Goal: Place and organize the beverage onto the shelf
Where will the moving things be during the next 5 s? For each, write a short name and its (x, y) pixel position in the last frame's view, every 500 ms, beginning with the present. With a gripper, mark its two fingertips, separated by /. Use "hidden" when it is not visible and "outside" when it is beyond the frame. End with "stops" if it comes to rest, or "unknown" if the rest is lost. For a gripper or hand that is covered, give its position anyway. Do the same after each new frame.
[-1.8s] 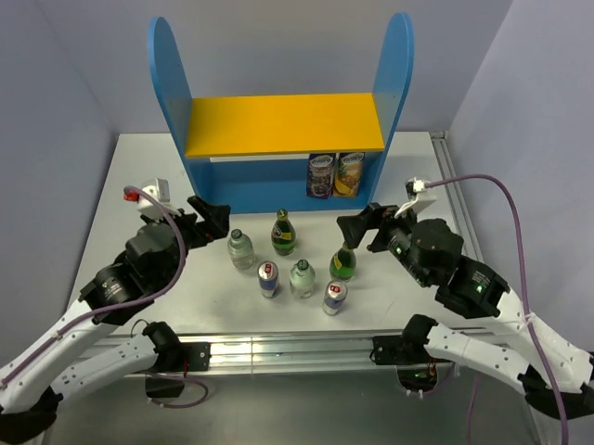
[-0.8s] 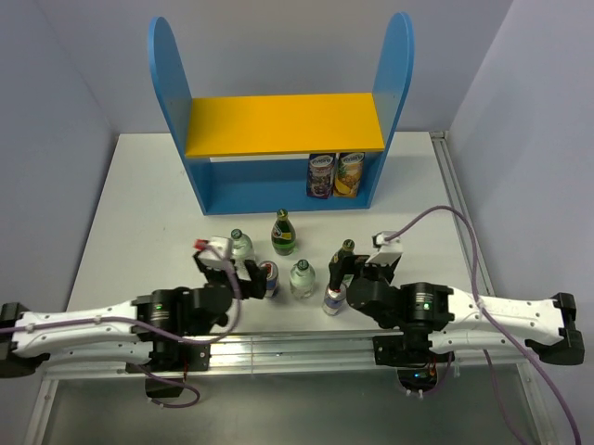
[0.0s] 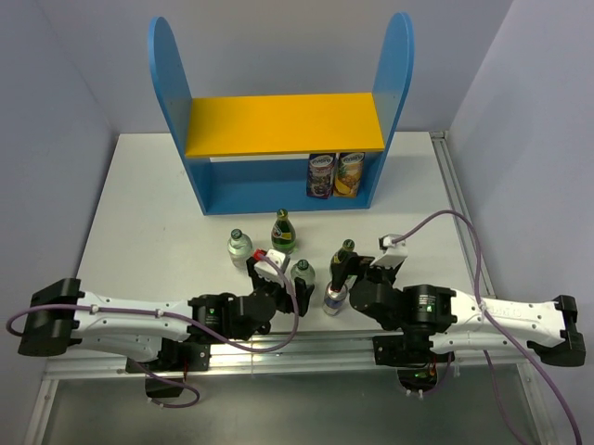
clear glass bottle: (303, 279) (303, 279) (303, 279) (305, 280) hidden hidden (257, 177) (226, 122) (211, 107) (206, 106) (203, 106)
robot's left gripper: (282, 271)/(313, 285) (287, 266)/(319, 280) (300, 260)/(315, 266) (306, 258)/(316, 261) (298, 258)/(308, 262) (293, 237)/(303, 241) (238, 138)/(251, 139) (215, 96)/(227, 96) (200, 81)/(212, 80) (184, 75)/(215, 72) (171, 88)/(213, 83)

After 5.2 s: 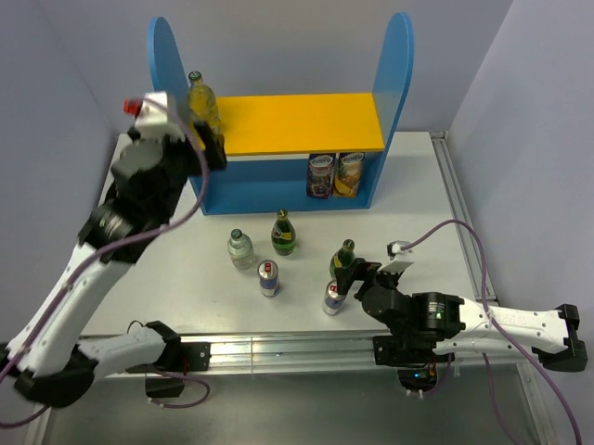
clear glass bottle: (240, 249) (240, 249) (240, 249) (240, 249) (241, 249) (243, 249) (242, 235) (243, 212) hidden hidden hidden
robot's left gripper: (181, 139)/(221, 135) (222, 246)/(253, 244) (228, 244)/(258, 240) (227, 240)/(256, 236) (229, 235)/(251, 231) (232, 230)/(241, 228) (228, 231)/(238, 230) (241, 159)/(252, 158) (237, 101)/(249, 100) (225, 87)/(236, 85) (218, 80)/(237, 78)

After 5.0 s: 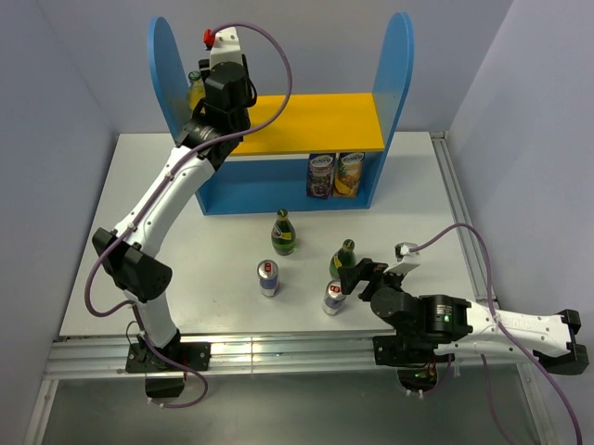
green glass bottle: (283, 234) (283, 234) (283, 234) hidden hidden hidden (284, 230) (274, 222) (253, 211) (246, 208) (244, 209)
robot's left gripper: (218, 80)/(237, 78) (207, 86)/(247, 80) (234, 180)/(272, 183) (263, 231)/(296, 236) (274, 230)/(305, 235) (269, 221)/(300, 224) (276, 216)/(295, 218) (268, 211)/(286, 213) (244, 198)/(262, 198) (237, 195)/(254, 195) (234, 195)/(251, 195)

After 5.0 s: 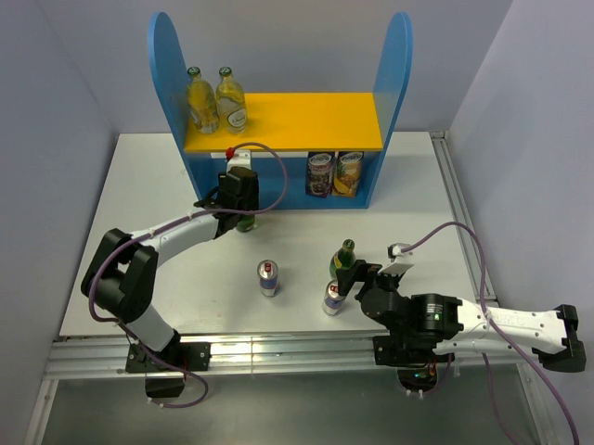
green glass bottle: (244, 210) (239, 198) (239, 195) hidden hidden hidden hidden hidden hidden (238, 181) (238, 181)
robot's left gripper: (234, 195)/(251, 195) (231, 185)/(247, 184) (230, 177)/(245, 175) (228, 172)/(242, 170) (223, 167)/(237, 163) (220, 164)/(241, 158) (219, 166)/(246, 159) (228, 166)/(259, 163) (266, 189)/(299, 197) (326, 244)/(351, 264) (337, 244)/(363, 265)
robot's right gripper: (338, 270)/(367, 272) (338, 270)/(367, 272) (338, 270)/(367, 272) (338, 270)/(367, 272) (337, 271)/(367, 273) (337, 271)/(367, 273) (337, 271)/(367, 273) (338, 270)/(368, 272) (353, 251)/(383, 260) (400, 234)/(424, 249) (400, 235)/(426, 249)

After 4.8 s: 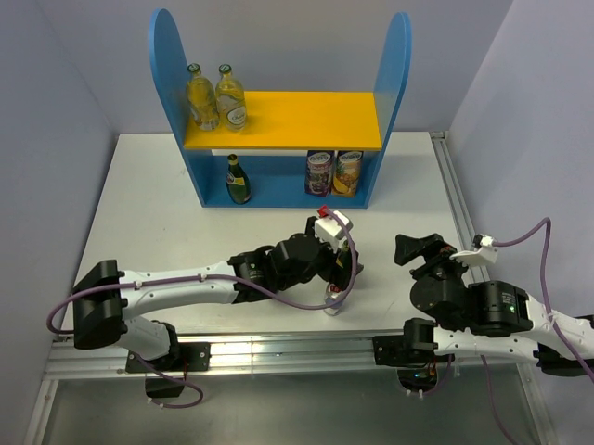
green glass bottle: (238, 181) (238, 181) (238, 181) (238, 181) (238, 181) (238, 181) (238, 181) (231, 178) (219, 175) stops
green glass bottle: (343, 261) (343, 261) (343, 261) (338, 259) (304, 226) (276, 199) (266, 190) (256, 185) hidden hidden (243, 179)
robot's left gripper: (337, 245)/(362, 267) (335, 242)/(361, 261) (347, 241)/(355, 245) (344, 238)/(353, 243) (304, 207)/(314, 210) (271, 173)/(280, 175) (263, 168)/(273, 169) (247, 163)/(257, 162) (236, 159)/(245, 158) (231, 158)/(260, 158) (227, 159)/(260, 157)
robot's right gripper: (399, 235)/(425, 249) (403, 235)/(428, 249) (400, 236)/(425, 249) (398, 236)/(424, 249) (393, 238)/(420, 249) (387, 240)/(415, 251) (387, 240)/(414, 250) (384, 240)/(412, 250) stops

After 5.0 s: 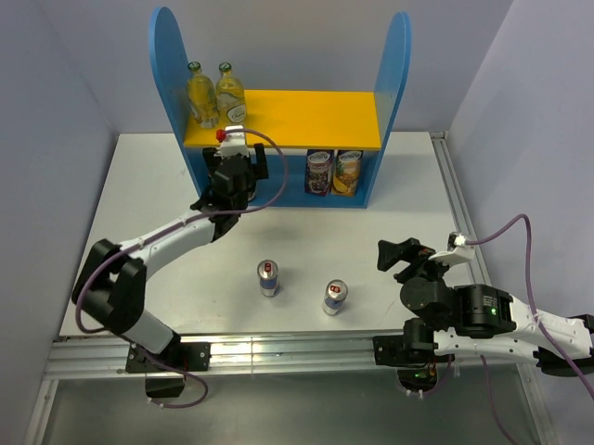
blue and silver can: (268, 278) (268, 278) (268, 278) (268, 278) hidden hidden hidden (265, 263) stops
blue and silver can: (334, 298) (334, 298) (334, 298) (334, 298) (329, 299) (319, 295) (314, 289) (314, 286) (313, 282) (317, 242) (327, 159)
robot's left gripper: (226, 158)/(258, 156) (251, 216)/(285, 221) (256, 282)/(289, 291) (249, 286)/(282, 292) (263, 272)/(278, 274) (265, 262)/(282, 264) (266, 261)/(283, 263) (259, 253)/(275, 255) stops
robot's right gripper: (381, 241)/(410, 251) (382, 241)/(411, 251) (370, 247)/(400, 253) (342, 268)/(372, 271) (334, 287)/(363, 290) (321, 299)/(353, 299) (330, 287)/(361, 286) (297, 301)/(329, 293) (301, 282)/(330, 277) (300, 269)/(320, 265) (324, 141)/(348, 146)

